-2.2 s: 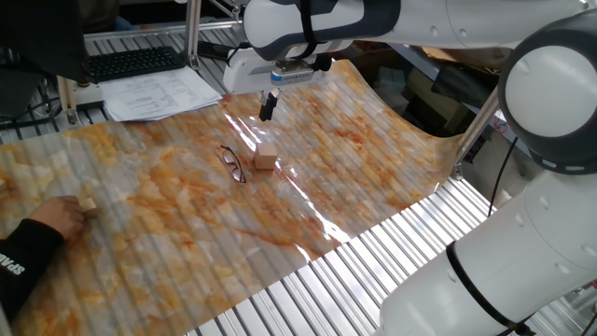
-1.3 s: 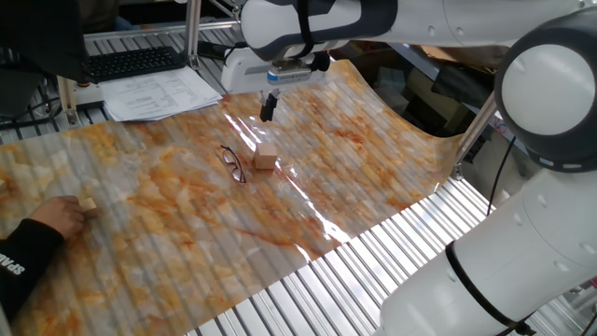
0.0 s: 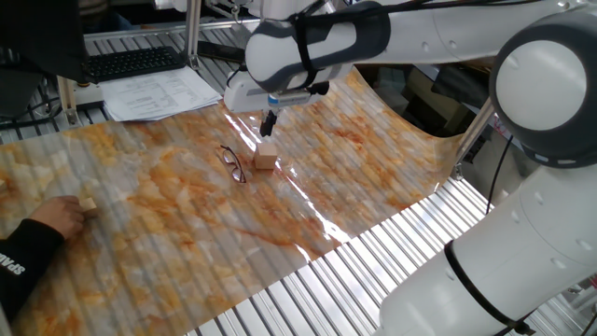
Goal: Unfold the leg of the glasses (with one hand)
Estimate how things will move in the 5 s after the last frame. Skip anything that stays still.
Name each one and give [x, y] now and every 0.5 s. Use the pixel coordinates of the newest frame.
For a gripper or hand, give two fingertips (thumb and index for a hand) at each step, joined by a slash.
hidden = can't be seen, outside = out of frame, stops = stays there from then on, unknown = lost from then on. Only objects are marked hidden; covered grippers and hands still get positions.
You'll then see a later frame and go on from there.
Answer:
small wooden cube: [88, 207] [88, 207] [88, 207] [88, 207] [88, 207] [88, 207] [88, 207] [88, 207] [113, 198] [175, 176] [195, 172]
human hand: [85, 217]/[79, 200] [85, 217]/[79, 200] [85, 217]/[79, 200] [85, 217]/[79, 200] [85, 217]/[79, 200] [84, 217]/[79, 200] [84, 217]/[79, 200] [83, 217]/[79, 200] [89, 211]/[84, 193] [104, 193]/[98, 177] [70, 188]/[71, 174]
gripper: [265, 133]/[265, 133] [265, 135]/[265, 135] [265, 135]/[265, 135] [265, 135]/[265, 135] [260, 138]/[260, 138] [253, 142]/[253, 142] [244, 147]/[244, 147] [242, 149]/[242, 149] [239, 153]/[239, 153] [236, 157]/[236, 157] [234, 160]/[234, 160]

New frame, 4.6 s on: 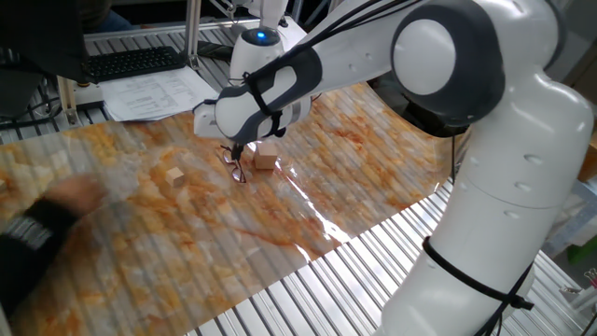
small wooden cube: [175, 176] [200, 171] [224, 166] [234, 163] stops
human hand: [104, 193]/[98, 177] [62, 186]/[64, 173] [20, 179]/[30, 168] [2, 177]/[13, 167] stops
gripper: [236, 157]/[236, 157] [234, 160]/[234, 160] [234, 161]/[234, 161] [234, 161]/[234, 161] [234, 161]/[234, 161] [242, 161]/[226, 161] [256, 160]/[223, 162] [258, 163]/[226, 165] [260, 167]/[228, 169] [261, 169]/[229, 172] [262, 170]/[230, 174]

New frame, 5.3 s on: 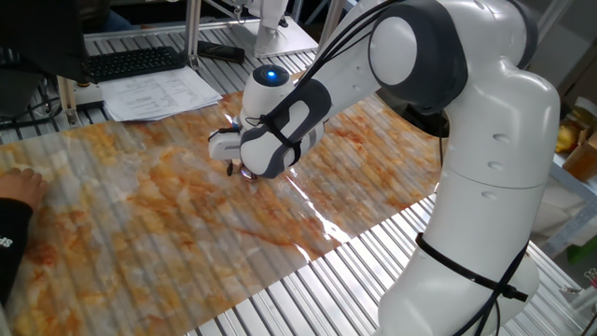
gripper: [262, 171]/[231, 174] [262, 171]/[231, 174] [262, 171]/[231, 174] [247, 172]/[247, 172] [250, 165]/[250, 165] [256, 157]/[256, 157] [262, 153]/[262, 153] stops

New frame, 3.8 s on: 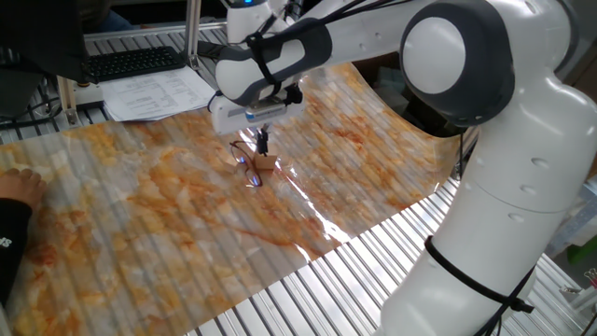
dark-framed glasses: [247, 163] [244, 166] [241, 169] [238, 172] [235, 176] stops
human hand: [2, 178]/[15, 170] [2, 178]/[15, 170] [2, 178]/[15, 169] [2, 178]/[14, 169] [2, 178]/[14, 169] [2, 178]/[14, 169] [2, 178]/[15, 168] [3, 177]/[18, 167] [5, 178]/[22, 168] [9, 179]/[27, 169] [12, 179]/[31, 170]
gripper: [263, 152]/[263, 152] [262, 153]/[262, 153] [262, 154]/[262, 154] [259, 156]/[259, 156] [258, 157]/[258, 157] [258, 157]/[258, 157] [258, 157]/[258, 157] [273, 150]/[242, 164] [270, 152]/[239, 166] [263, 157]/[233, 169] [260, 159]/[230, 171]

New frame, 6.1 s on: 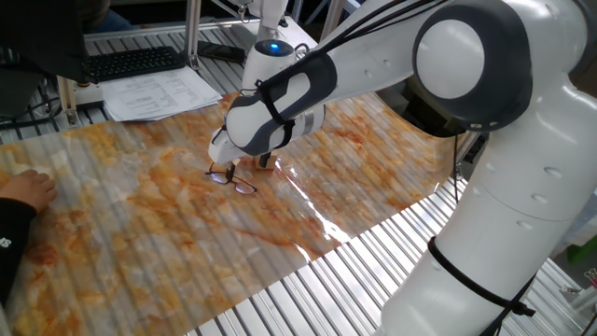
gripper: [260, 167]/[231, 179] [258, 169]/[230, 181] [257, 169]/[230, 183] [253, 170]/[228, 185] [253, 171]/[227, 186] [253, 171]/[227, 186] [253, 171]/[227, 186] [238, 180]/[238, 180] stops

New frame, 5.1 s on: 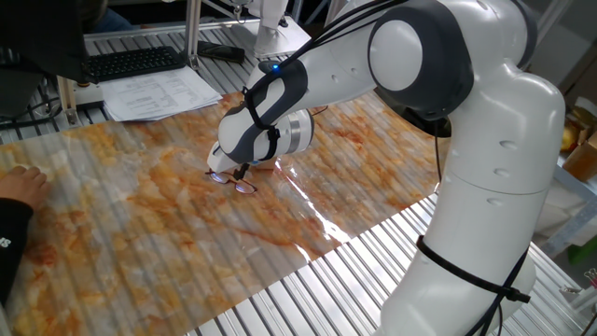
gripper: [238, 178]/[238, 178] [238, 178]/[238, 178] [238, 178]/[238, 178] [250, 172]/[224, 184] [250, 175]/[224, 187] [250, 175]/[224, 187] [250, 175]/[224, 187] [250, 175]/[224, 187] [238, 181]/[238, 181] [238, 175]/[238, 175] [239, 168]/[239, 168]

